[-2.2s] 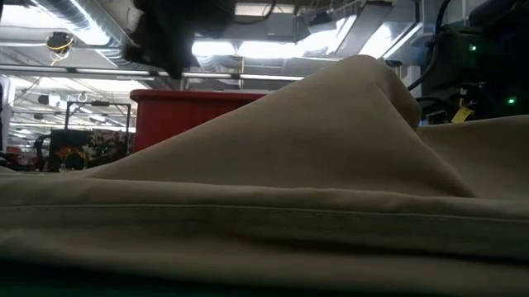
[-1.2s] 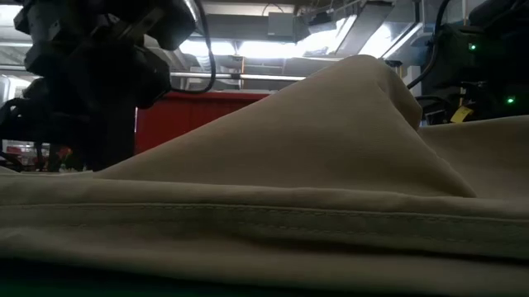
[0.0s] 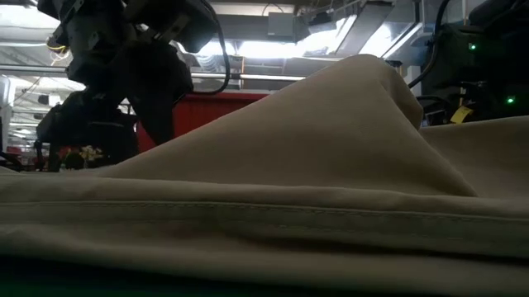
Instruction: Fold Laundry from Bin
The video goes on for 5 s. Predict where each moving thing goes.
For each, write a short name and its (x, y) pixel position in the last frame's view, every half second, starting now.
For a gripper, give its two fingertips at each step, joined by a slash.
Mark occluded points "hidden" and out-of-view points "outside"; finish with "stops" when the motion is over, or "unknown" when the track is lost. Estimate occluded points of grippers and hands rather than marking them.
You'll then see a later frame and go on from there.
khaki shorts: (306, 190) (306, 190) (306, 190) (306, 190) (305, 191) (301, 195) (288, 212) (285, 218) stops
left gripper: (168, 157)/(132, 171) (190, 138)/(159, 153) (202, 132)/(174, 149) (194, 146)/(167, 162) (180, 157)/(155, 170) (145, 169)/(121, 178) (53, 176)/(34, 181) (25, 184)/(6, 186) (8, 181)/(1, 180) (77, 170)/(55, 175) (93, 182)/(59, 187)

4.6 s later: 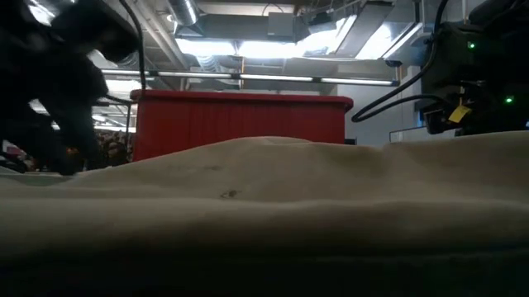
left gripper: (96, 167)/(69, 175) (93, 186)/(56, 190) (104, 181)/(71, 186) (110, 173)/(89, 177) (116, 163)/(107, 166) (48, 186)/(37, 186) (56, 186)/(43, 186) (79, 172)/(60, 173) (84, 125)/(49, 128) (90, 78)/(39, 83) (93, 50)/(33, 56)
right gripper: (498, 186)/(507, 186) (498, 186)/(507, 186) (498, 186)/(507, 186) (498, 186)/(507, 186) (498, 186)/(507, 186) (496, 186)/(504, 186) (479, 188)/(489, 188) (471, 172)/(483, 172) (481, 148)/(495, 150) (490, 125)/(507, 128) (496, 111)/(514, 116)

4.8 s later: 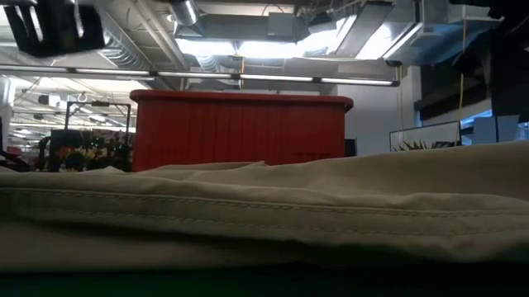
khaki shorts: (283, 211) (283, 211) (283, 211) (283, 211) (282, 210) (280, 207) (278, 203) (277, 161) (277, 95) (293, 116) (318, 125)
left gripper: (93, 50)/(33, 56) outside outside outside outside outside outside outside outside (153, 25)/(147, 22) (192, 44)/(187, 41)
right gripper: (496, 111)/(514, 116) outside outside outside outside outside outside outside outside outside (497, 55)/(503, 57)

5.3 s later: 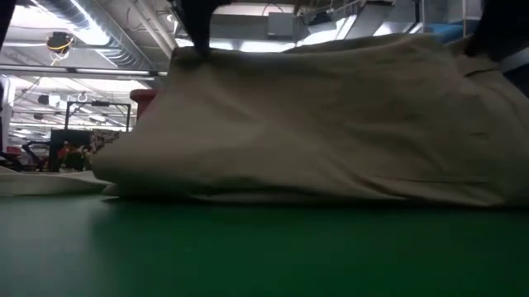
khaki shorts: (331, 130) (335, 150) (335, 161) (335, 170) (335, 173) (335, 173) (335, 173) (335, 174) (333, 175) (331, 175) (328, 176)
left gripper: (206, 57)/(201, 54) (214, 83)/(209, 80) (205, 117)/(200, 114) (205, 135)/(200, 132) (207, 138)/(203, 135) (217, 115)/(211, 112) (227, 113)/(218, 113) (207, 149)/(194, 148) (172, 178)/(161, 175) (160, 175)/(151, 172) (162, 159)/(154, 157)
right gripper: (467, 54)/(474, 57) (460, 111)/(465, 113) (450, 123)/(456, 124) (446, 130)/(452, 131) (445, 133)/(450, 135) (440, 124)/(446, 125) (448, 134)/(454, 135) (474, 166)/(483, 169) (490, 187)/(502, 189) (481, 175)/(492, 177) (461, 147)/(467, 148)

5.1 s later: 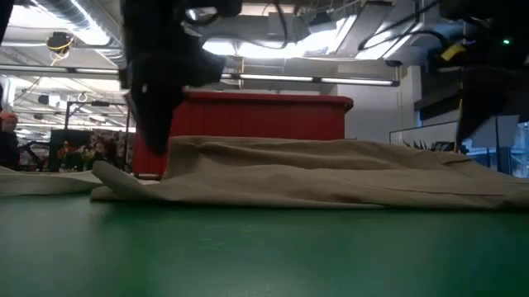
khaki shorts: (327, 176) (327, 176) (327, 180) (327, 183) (329, 183) (330, 182) (331, 182) (329, 183) (321, 183) (314, 182) (314, 182)
left gripper: (162, 156)/(155, 153) (209, 144)/(203, 141) (220, 162)/(214, 159) (217, 173)/(210, 171) (207, 169)/(202, 167) (213, 153)/(207, 152) (207, 166)/(201, 164) (188, 177)/(181, 175) (184, 178)/(177, 176) (193, 170)/(187, 167) (210, 158)/(204, 157)
right gripper: (457, 141)/(462, 142) (430, 146)/(436, 147) (417, 166)/(423, 167) (420, 172)/(429, 173) (423, 173)/(431, 174) (416, 157)/(421, 158) (426, 167)/(432, 169) (436, 176)/(445, 176) (439, 181)/(450, 181) (435, 176)/(444, 177) (402, 160)/(407, 161)

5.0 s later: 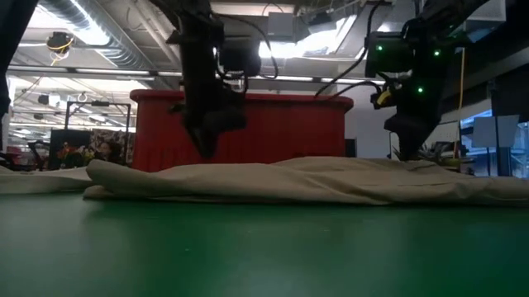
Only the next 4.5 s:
khaki shorts: (314, 182) (314, 182) (316, 182) (317, 182) (317, 183) (316, 183) (308, 183) (284, 186) (264, 188) (264, 188)
left gripper: (210, 158)/(204, 157) (198, 173)/(191, 171) (203, 160)/(196, 157) (207, 146)/(202, 144) (196, 160)/(188, 158) (185, 175)/(175, 172) (177, 185)/(165, 183) (175, 192)/(159, 189) (184, 183)/(167, 181) (206, 149)/(195, 150)
right gripper: (402, 160)/(407, 161) (400, 176)/(409, 177) (396, 165)/(403, 165) (391, 153)/(397, 154) (415, 169)/(421, 170) (439, 185)/(446, 185) (449, 194)/(458, 195) (440, 193)/(451, 195) (431, 185)/(440, 187) (418, 170)/(425, 171)

